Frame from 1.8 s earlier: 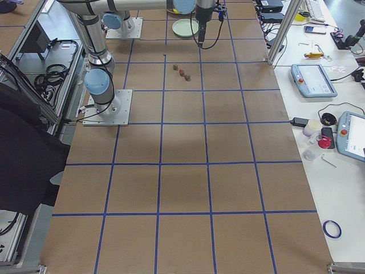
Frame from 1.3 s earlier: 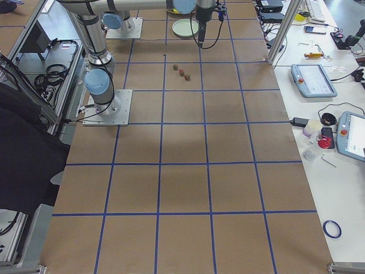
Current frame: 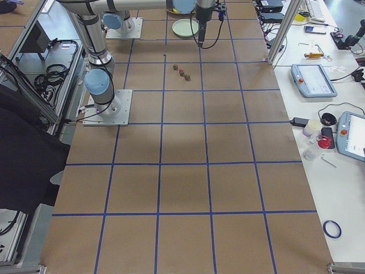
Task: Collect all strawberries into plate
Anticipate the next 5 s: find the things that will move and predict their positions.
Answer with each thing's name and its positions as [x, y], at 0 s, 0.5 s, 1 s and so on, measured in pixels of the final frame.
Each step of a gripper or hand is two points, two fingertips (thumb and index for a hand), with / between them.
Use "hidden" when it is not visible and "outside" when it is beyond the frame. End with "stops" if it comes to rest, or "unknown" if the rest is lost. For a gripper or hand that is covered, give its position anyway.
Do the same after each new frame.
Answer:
red strawberry: [187, 78] [187, 78] [187, 78] [187, 78] [187, 78] [187, 78] [187, 77] [191, 71] [194, 66] [192, 59] [187, 52]
robot's right gripper: [201, 35]/[200, 46] [200, 40]/[200, 50] [201, 59]/[201, 69] [200, 67]/[197, 77] [194, 72]/[190, 80] [191, 75]/[186, 83] [188, 77]/[185, 82] [188, 78]/[186, 81] [192, 73]/[190, 77] [193, 55]/[192, 58] [187, 50]/[186, 53]

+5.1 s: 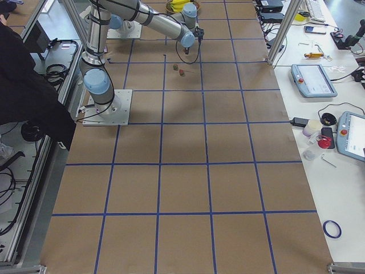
red strawberry: [181, 73] [181, 73] [181, 73] [181, 73] [181, 73] [181, 73] [184, 66] [187, 60] [189, 54] stops
human hand: [6, 22]/[2, 15] [8, 21]/[3, 14] [11, 21]/[4, 13] [14, 22]/[6, 14] [17, 24]/[7, 16] [18, 23]/[7, 15] [14, 26]/[6, 19] [9, 28]/[4, 24] [7, 32]/[5, 30] [20, 50]/[19, 50] [33, 67]/[34, 70]
robot's right gripper: [186, 50]/[186, 53] [186, 48]/[185, 55] [187, 53]/[185, 61] [186, 64]/[181, 70] [183, 68]/[176, 75] [182, 69]/[176, 75] [180, 72]/[177, 74] [187, 63]/[185, 66] [185, 47]/[184, 50] [184, 43]/[183, 46] [185, 43]/[184, 48]

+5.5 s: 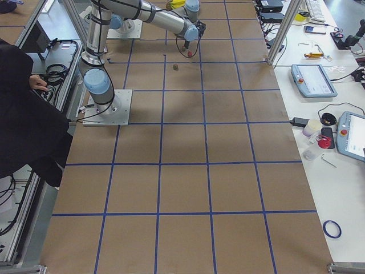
strawberry with green top: [175, 67] [175, 67] [175, 67] [175, 67] [176, 66] [177, 62] [178, 59] [179, 56] [180, 54] stops
human hand: [46, 84]/[48, 90] [37, 84]/[36, 88] [29, 84]/[25, 87] [29, 84]/[26, 87] [30, 84]/[26, 87] [29, 84]/[26, 88] [29, 84]/[26, 88] [31, 84]/[27, 88] [32, 84]/[29, 88] stops
robot's right gripper: [188, 38]/[186, 48] [186, 44]/[183, 52] [179, 55]/[176, 62] [175, 60]/[173, 67] [173, 64]/[172, 68] [173, 65]/[172, 67] [175, 60]/[175, 63] [175, 50]/[175, 53] [176, 50]/[175, 53] [181, 48]/[179, 57] [190, 44]/[187, 54]

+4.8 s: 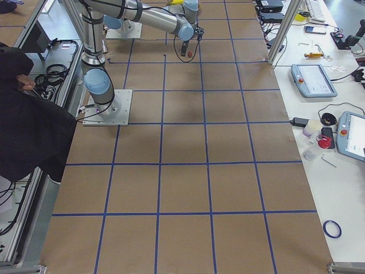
robot's left gripper: outside/[190, 0] outside/[190, 1] outside/[190, 1] outside outside outside/[195, 2] [184, 15]/[187, 23] [179, 29]/[185, 37] [182, 39]/[192, 42] [186, 41]/[198, 42] [181, 44]/[193, 45]
robot's right gripper: [187, 46]/[184, 55] [192, 42]/[190, 52] [195, 35]/[193, 45] [198, 31]/[197, 41] [199, 26]/[200, 37] [198, 25]/[199, 37] [198, 26]/[199, 37] [198, 26]/[199, 37] [199, 26]/[199, 37] [202, 26]/[202, 37] [202, 27]/[202, 37]

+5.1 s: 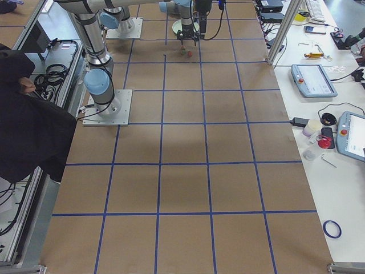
red strawberry: [183, 49] [184, 48] [184, 48] [184, 45] [185, 37] [185, 30] [182, 27] [176, 29] hidden hidden hidden
robot's left gripper: [181, 44]/[193, 45] [179, 46]/[190, 48] [181, 48]/[186, 49] [182, 47]/[186, 48] [182, 37]/[186, 38] [184, 24]/[187, 25] [181, 21]/[190, 25] [184, 28]/[193, 33] [183, 38]/[188, 46] [179, 44]/[180, 53] [180, 47]/[180, 54]

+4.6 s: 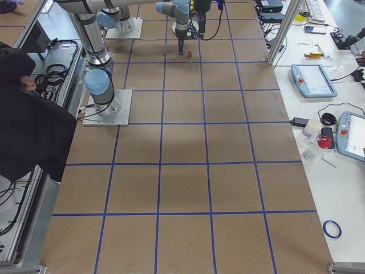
strawberry with green top: [182, 53] [182, 53] [182, 52] [183, 51] [184, 41] [185, 28] [184, 25] [183, 24] [183, 26] stops
robot's left gripper: [179, 45]/[179, 53] [181, 47]/[181, 54] [181, 49]/[181, 55] [182, 50]/[182, 53] [181, 42]/[181, 45] [182, 25]/[183, 28] [180, 19]/[181, 23] [181, 17]/[183, 24] [188, 24]/[190, 32] [191, 39]/[193, 46] [189, 49]/[191, 55]

